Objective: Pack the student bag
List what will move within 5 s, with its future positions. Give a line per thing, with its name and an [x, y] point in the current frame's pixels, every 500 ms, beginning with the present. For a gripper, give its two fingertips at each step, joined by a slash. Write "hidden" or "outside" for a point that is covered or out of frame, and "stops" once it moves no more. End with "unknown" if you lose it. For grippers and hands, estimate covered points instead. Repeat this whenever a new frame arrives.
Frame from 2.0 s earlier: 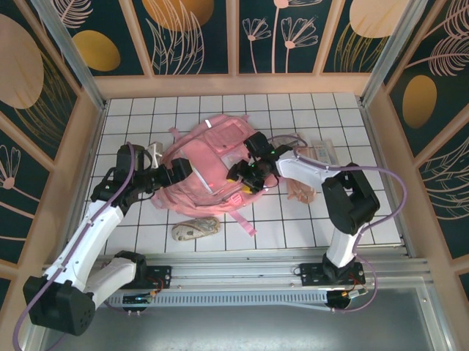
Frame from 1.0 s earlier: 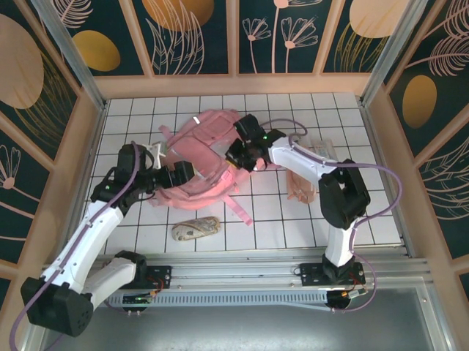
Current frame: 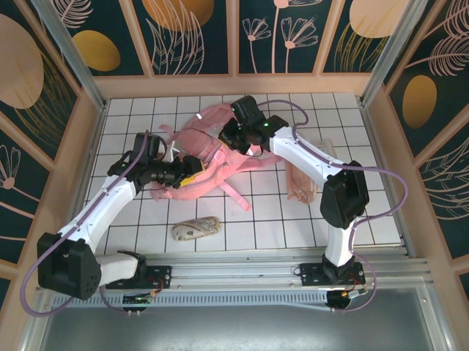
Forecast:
pink backpack: [209, 152] [208, 152] [207, 151] [207, 151] [207, 151] [209, 152] [227, 147] [236, 146] [234, 148] [232, 151] [232, 151]
robot's left gripper: [194, 178]/[204, 170] [199, 175]/[207, 168] [205, 168]/[211, 161] [203, 171]/[209, 166] [204, 174]/[208, 173] [204, 172]/[205, 172] [184, 175]/[184, 175] [179, 165]/[187, 166] [189, 171]/[202, 171] [185, 169]/[200, 168] [183, 170]/[198, 170]
robot's right gripper: [221, 141]/[222, 142] [222, 144]/[223, 144] [221, 143]/[222, 144] [219, 145]/[220, 146] [219, 147]/[220, 148] [221, 146]/[222, 147] [244, 137]/[245, 138] [262, 141]/[263, 142] [249, 143]/[259, 149] [234, 177]/[248, 188] [237, 160]/[250, 172]

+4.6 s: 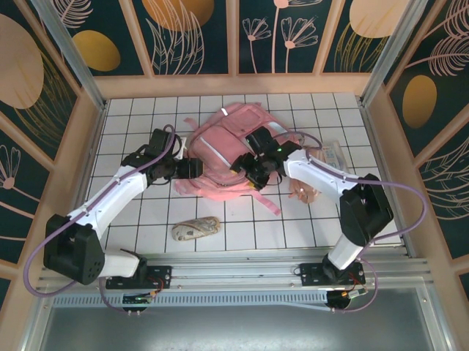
robot's left gripper: [185, 169]/[200, 169] [183, 170]/[198, 170] [182, 171]/[198, 170] [182, 172]/[198, 172] [187, 168]/[210, 169] [204, 168]/[218, 171] [208, 167]/[219, 169] [213, 168]/[214, 168] [202, 165]/[202, 165] [185, 161]/[185, 161] [194, 162]/[194, 162]
robot's right gripper: [234, 173]/[248, 184] [237, 161]/[250, 172] [236, 170]/[248, 180] [238, 169]/[239, 170] [240, 154]/[240, 154] [238, 147]/[238, 148] [236, 141]/[236, 142] [238, 142]/[238, 142] [253, 142]/[253, 142] [260, 141]/[260, 142] [264, 141]/[269, 149]

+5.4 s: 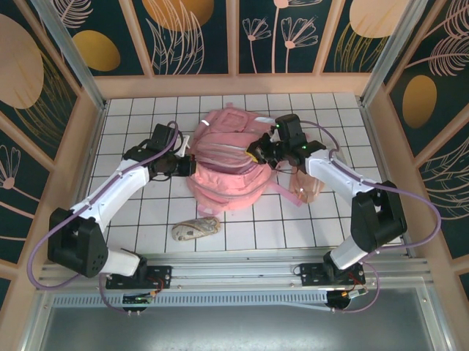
peach pencil case: [308, 173] [308, 173] [308, 173] [308, 173] [308, 173] [307, 172] [307, 170] [306, 168] [304, 138] [273, 151] [250, 166]
robot's left gripper: [193, 168]/[193, 168] [194, 168]/[194, 169] [173, 155]/[198, 161] [200, 143]/[222, 160] [221, 144]/[224, 147] [215, 136]/[216, 136] [214, 139]/[215, 139] [215, 140]/[216, 141] stops
robot's right gripper: [246, 154]/[247, 155] [261, 146]/[262, 147] [253, 139]/[254, 141] [246, 135]/[247, 137] [243, 134]/[244, 137] [301, 135]/[319, 154] [308, 181]/[325, 195] [313, 182]/[313, 183] [315, 144]/[316, 144] [275, 164]/[275, 164] [263, 178]/[263, 179]

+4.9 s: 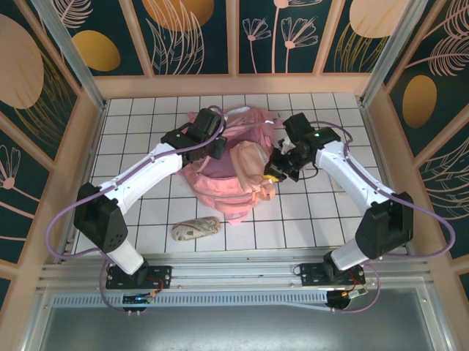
peach pencil case: [252, 169] [240, 156] [232, 154] [232, 154] [232, 154] [232, 154] [232, 154] [230, 154] [227, 155] hidden hidden
clear stationery packet: [337, 166] [337, 166] [337, 166] [337, 166] [337, 165] [333, 163] [295, 155] [261, 149] [243, 147] hidden hidden
robot's left gripper: [215, 142]/[216, 142] [225, 147]/[226, 147] [224, 148]/[225, 149] [224, 149]/[225, 149] [225, 151]/[226, 152] [225, 152]/[226, 152] [225, 152]/[226, 152] [223, 151]/[224, 151] [223, 150]/[224, 151] [227, 149]/[228, 150] [215, 148]/[238, 158]
robot's right gripper: [265, 178]/[266, 178] [249, 158]/[249, 159] [241, 147]/[257, 159] [327, 169]/[351, 181] [328, 170]/[353, 175] [329, 167]/[340, 170] [302, 157]/[303, 157] [250, 167]/[251, 168] [231, 166]/[232, 167] [227, 151]/[240, 164] [249, 159]/[266, 172]

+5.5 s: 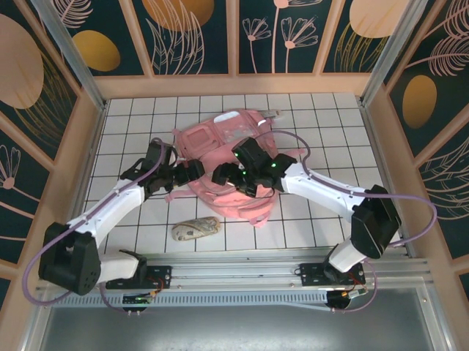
robot's left gripper: [182, 179]/[201, 171] [200, 178]/[207, 171] [209, 164]/[209, 164] [217, 151]/[218, 151] [217, 144]/[217, 144] [185, 160]/[194, 151] [168, 165]/[181, 156] [167, 170]/[180, 161] [168, 176]/[182, 167] [191, 198]/[201, 181] [208, 189]/[213, 176]
robot's right gripper: [216, 182]/[236, 190] [215, 181]/[235, 189] [221, 186]/[237, 197] [222, 183]/[233, 193] [228, 176]/[238, 183] [218, 191]/[233, 196] [214, 196]/[229, 199] [216, 198]/[226, 200] [224, 204]/[224, 204] [222, 203]/[222, 203] [217, 197]/[217, 197]

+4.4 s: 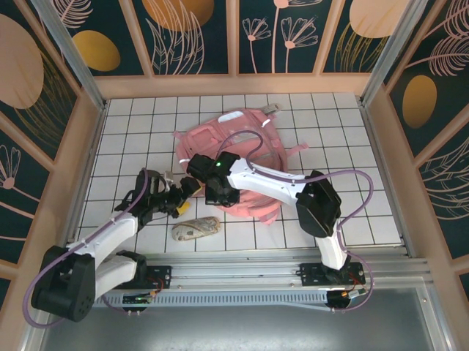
pink backpack: [234, 162] [235, 162] [234, 161] [231, 162] [230, 165] [229, 165] [229, 165] [227, 164] [225, 164] [221, 164] [214, 166]
robot's left gripper: [189, 204]/[200, 187] [205, 191]/[211, 174] [215, 177]/[215, 176] [204, 176]/[204, 176] [204, 174]/[205, 174] [206, 171]/[207, 170] [207, 169]/[208, 169] [207, 175]/[207, 175] [202, 173]/[202, 172] [200, 174]/[200, 174] [194, 177]/[194, 177]
robot's right gripper: [222, 203]/[223, 203] [217, 197]/[217, 197] [221, 197]/[222, 197] [269, 187]/[269, 186] [220, 190]/[235, 188] [207, 200]/[221, 198] [218, 198]/[218, 198] [232, 197]/[232, 197] [243, 192]/[244, 192] [256, 187]/[257, 187] [270, 173]/[271, 173]

